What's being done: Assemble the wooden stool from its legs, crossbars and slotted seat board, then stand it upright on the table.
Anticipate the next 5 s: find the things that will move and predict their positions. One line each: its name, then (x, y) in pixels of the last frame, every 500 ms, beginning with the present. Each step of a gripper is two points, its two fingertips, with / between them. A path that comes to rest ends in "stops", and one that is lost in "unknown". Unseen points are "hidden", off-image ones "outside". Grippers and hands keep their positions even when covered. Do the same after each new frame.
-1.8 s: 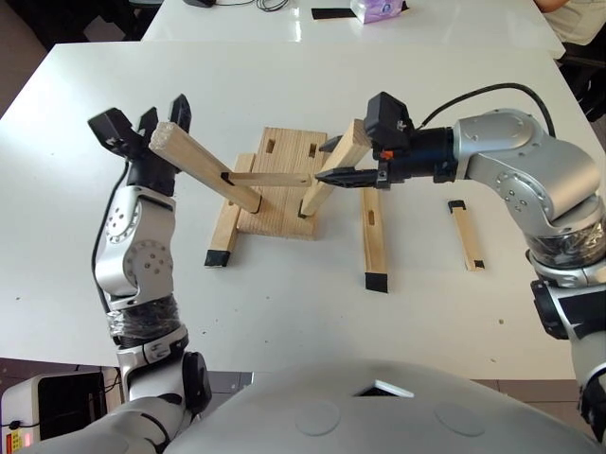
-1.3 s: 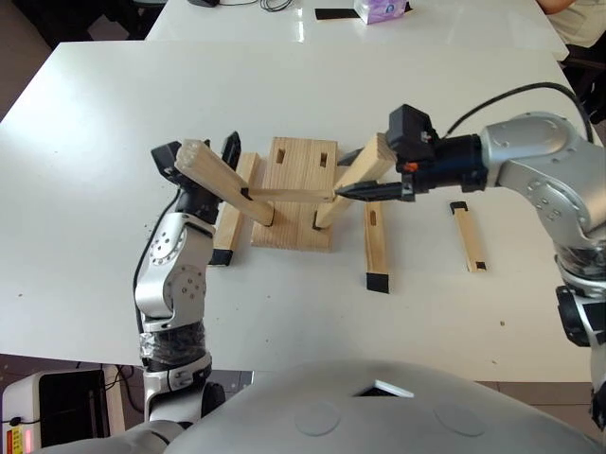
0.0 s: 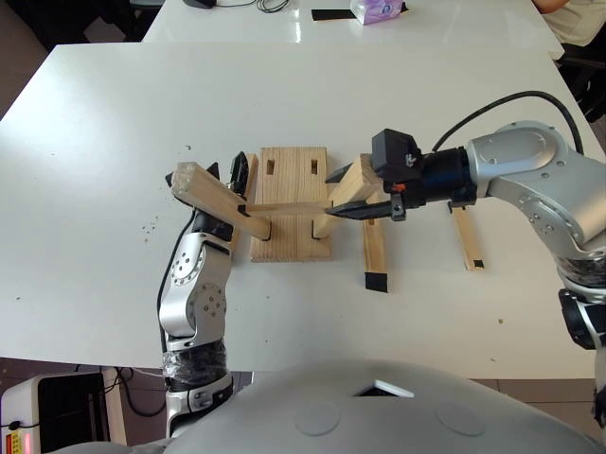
partly assembled wooden stool: (280, 201) (276, 198) (276, 192) (303, 187) (307, 189) (312, 190) (312, 190) (310, 192) (308, 192) (306, 192) (303, 192)
left gripper: (217, 162)/(242, 151) (214, 153)/(242, 145) (216, 146)/(246, 138) (239, 145)/(269, 139) (197, 72)/(234, 70) (156, 0)/(199, 0) outside (258, 48)/(264, 46) (210, 117)/(215, 117) (185, 195)/(190, 197) (278, 230)/(281, 234)
right gripper: (324, 210)/(325, 182) (316, 204)/(318, 177) (311, 196)/(315, 169) (329, 183)/(338, 153) (356, 112)/(368, 80) (382, 42)/(398, 8) outside (338, 73)/(342, 69) (374, 99)/(378, 96) (402, 138)/(405, 135) (362, 197)/(364, 192)

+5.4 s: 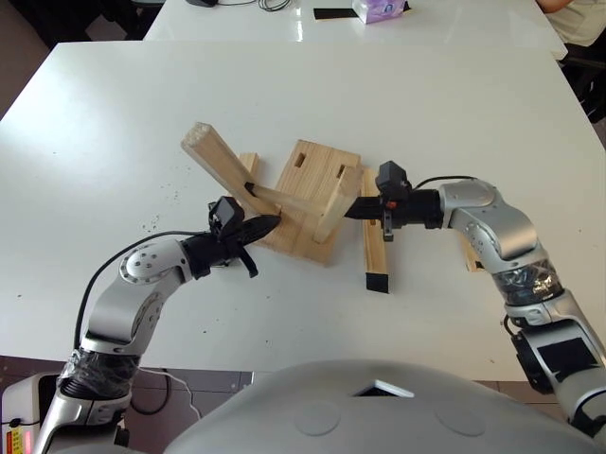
partly assembled wooden stool: (286, 194) (271, 202) (271, 197) (272, 197) (280, 187) (286, 175) (282, 170) (291, 162) (282, 162) (287, 170) (292, 172)
slotted wooden leg with black tip: (234, 210) (234, 205) (231, 206) (227, 206) (225, 205) (222, 201) (219, 197) (214, 197) stops
slotted wooden leg with black tip: (374, 230) (371, 230) (370, 229) (372, 228) (374, 229) (377, 236) (379, 253) (383, 269) stops
left gripper: (278, 216)/(281, 219) (268, 207)/(271, 211) (258, 211)/(260, 215) (237, 238)/(240, 241) (245, 243)/(248, 247) (249, 232)/(251, 236) (238, 205)/(240, 208) (243, 174)/(245, 178) (247, 187)/(250, 191) (250, 189)/(253, 193) (253, 217)/(255, 221)
right gripper: (339, 211)/(340, 206) (295, 237)/(296, 234) (347, 159)/(349, 155) (366, 170)/(368, 167) (371, 179)/(373, 176) (374, 194)/(375, 191) (366, 225)/(368, 220) (366, 240)/(368, 236) (370, 227)/(372, 223) (363, 244)/(365, 241) (366, 213)/(368, 210)

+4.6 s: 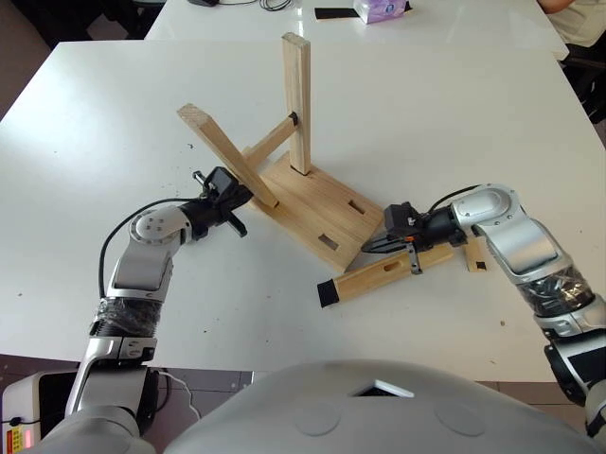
partly assembled wooden stool: (290, 172) (293, 172) (304, 172) (314, 171) stops
short wooden crossbar: (467, 236) (467, 236) (467, 236) (467, 236) (467, 236) (467, 236) (467, 236) (467, 236) (470, 235) (473, 234) (474, 215)
left gripper: (251, 188)/(254, 192) (253, 225)/(256, 228) (264, 220)/(267, 223) (267, 202)/(270, 205) (261, 175)/(264, 178) (262, 146)/(266, 149) (243, 162)/(247, 162) (243, 168)/(248, 168) (248, 170)/(252, 172) (251, 172)/(256, 174) (254, 161)/(259, 162)
right gripper: (361, 250)/(363, 246) (368, 204)/(369, 201) (361, 213)/(362, 209) (363, 230)/(364, 227) (409, 198)/(411, 195) (461, 190)/(467, 183) (473, 225)/(486, 210) (466, 246)/(477, 229) (468, 250)/(480, 233) (473, 251)/(486, 234) (471, 232)/(484, 216)

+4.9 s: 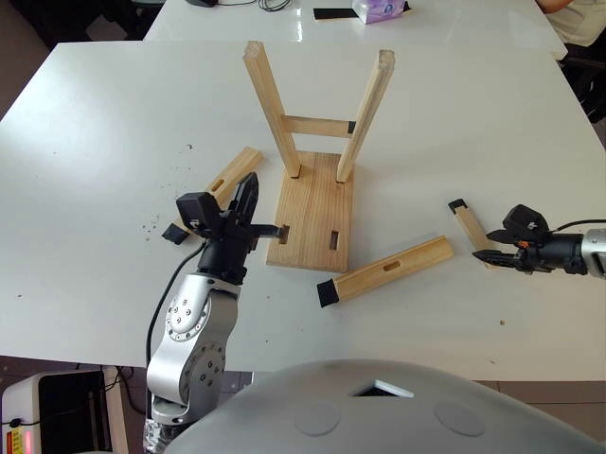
slotted wooden leg with black tip: (213, 195) hidden hidden hidden hidden hidden hidden (213, 195) (213, 195) (213, 195) (240, 202)
short wooden crossbar: (475, 234) (469, 140) (462, 47) (390, 58) (362, 121) (361, 147) (354, 151) (288, 164) (206, 156) (167, 174) (200, 200)
left gripper: (252, 172)/(257, 174) (261, 114)/(270, 116) (269, 56)/(283, 58) (321, 50)/(339, 58) (353, 85)/(368, 103) (359, 98)/(373, 119) (348, 106)/(359, 124) (278, 136)/(289, 150) (200, 136)/(212, 150) (164, 156)/(175, 169) (200, 182)/(208, 196)
right gripper: (472, 253)/(486, 236) (464, 148)/(475, 137) (456, 42)/(464, 39) (406, 103)/(412, 86) (386, 172)/(387, 148) (384, 190)/(385, 167) (381, 186)/(380, 164) (399, 161)/(401, 149) (412, 154)/(418, 145) (414, 155)/(427, 145) (426, 151)/(440, 143)

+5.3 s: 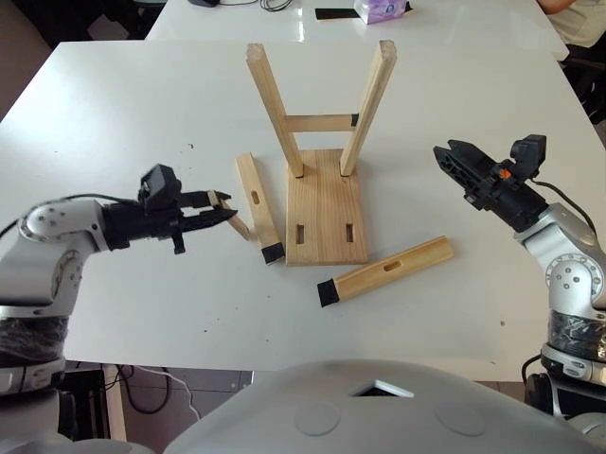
short wooden crossbar: (229, 215) (231, 183) (234, 184) (234, 177) (239, 181) (239, 186) (241, 187) (244, 186) (245, 183) stops
left gripper: (231, 197)/(238, 212) (233, 164)/(239, 181) (234, 166)/(241, 183) (236, 158)/(243, 174) (242, 163)/(248, 179) (242, 169)/(247, 186) (246, 171)/(248, 188) (251, 171)/(252, 188) (246, 171)/(247, 193) (221, 164)/(228, 187) (167, 120)/(193, 127)
right gripper: (434, 148)/(449, 141) (428, 138)/(441, 131) (423, 140)/(437, 132) (419, 142)/(430, 134) (416, 147)/(428, 139) (410, 155)/(422, 148) (402, 165)/(414, 160) (397, 170)/(410, 166) (399, 173)/(411, 169) (406, 176)/(419, 174) (422, 175)/(435, 174)

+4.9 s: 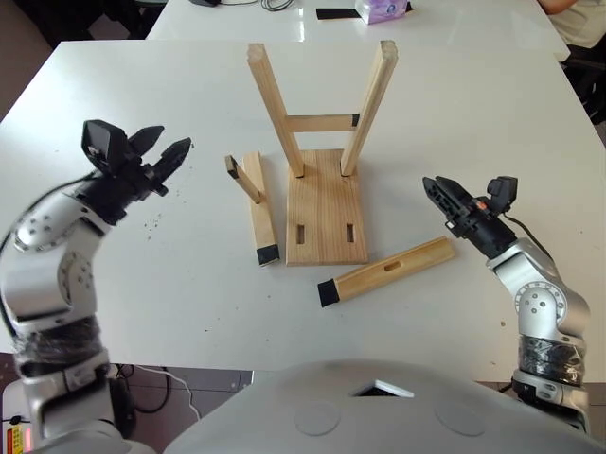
slotted wooden leg with black tip: (259, 208) (259, 208) (259, 208) (260, 205) (259, 205) (260, 205) (260, 205) (260, 205) (251, 205) (72, 46) (221, 42)
short wooden crossbar: (242, 180) (241, 180) (241, 180) (251, 178) (242, 177) (247, 176) (247, 175) (244, 175) (240, 176) (9, 16) (186, 7)
left gripper: (164, 127)/(190, 139) (180, 91)/(205, 78) (172, 58)/(202, 43) (231, 103)/(256, 96) (182, 105)/(205, 90) (223, 174)/(243, 163) (250, 217)/(269, 210) (253, 223)/(276, 219) (235, 230)/(254, 230) (76, 87)/(100, 65) (204, 68)/(231, 84)
right gripper: (423, 178)/(437, 177) (417, 164)/(431, 162) (414, 166)/(427, 164) (405, 166)/(419, 164) (407, 183)/(421, 181) (411, 188)/(425, 186) (410, 190)/(424, 188) (402, 195)/(416, 192) (405, 191)/(419, 190) (502, 41)/(512, 45) (416, 15)/(430, 17)

